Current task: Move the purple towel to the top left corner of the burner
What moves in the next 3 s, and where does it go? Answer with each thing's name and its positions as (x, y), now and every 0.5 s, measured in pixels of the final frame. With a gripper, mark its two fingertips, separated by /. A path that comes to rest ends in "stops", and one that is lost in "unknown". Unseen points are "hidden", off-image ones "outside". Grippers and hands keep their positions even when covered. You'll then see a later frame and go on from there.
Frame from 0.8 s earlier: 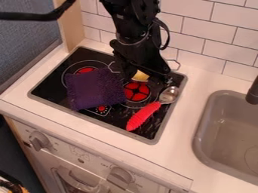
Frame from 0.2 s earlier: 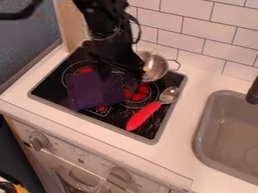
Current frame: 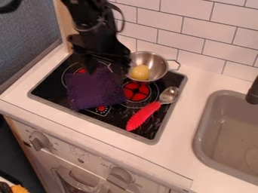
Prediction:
purple towel: (95, 89) (95, 89) (95, 86) (94, 78) (93, 71) (94, 63) (94, 55)
black robot gripper: (90, 73)/(120, 81) (79, 82)/(108, 87) (73, 84)/(101, 88) (75, 78)/(102, 81) (77, 71)/(103, 73) (78, 63)/(103, 65) (79, 56)/(102, 56)

